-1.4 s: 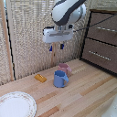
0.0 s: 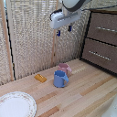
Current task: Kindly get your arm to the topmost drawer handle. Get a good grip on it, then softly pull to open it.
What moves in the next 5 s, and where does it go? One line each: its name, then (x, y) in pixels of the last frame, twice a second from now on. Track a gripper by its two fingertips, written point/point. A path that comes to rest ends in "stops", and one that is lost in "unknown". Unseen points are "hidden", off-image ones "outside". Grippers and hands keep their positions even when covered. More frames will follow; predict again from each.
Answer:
robot gripper: (59, 36)/(70, 31) (63, 38)/(73, 32) (67, 40)/(77, 32) (72, 41)/(81, 31) (77, 41)/(85, 31) (83, 40)/(90, 29) (91, 38)/(97, 27) (100, 36)/(104, 25) (105, 36)/(110, 25) (105, 35)/(109, 27) (106, 31)/(107, 29)

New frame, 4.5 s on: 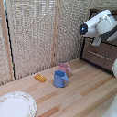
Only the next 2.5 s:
brown fabric drawer with metal handle: (104, 29) (104, 29) (102, 31) (99, 33) (97, 35) (96, 36)
robot gripper: (105, 35)/(109, 27) (106, 31)/(107, 29) (102, 34)/(102, 32) (97, 36)/(98, 35) (94, 38)/(95, 37) (93, 39)/(94, 37)

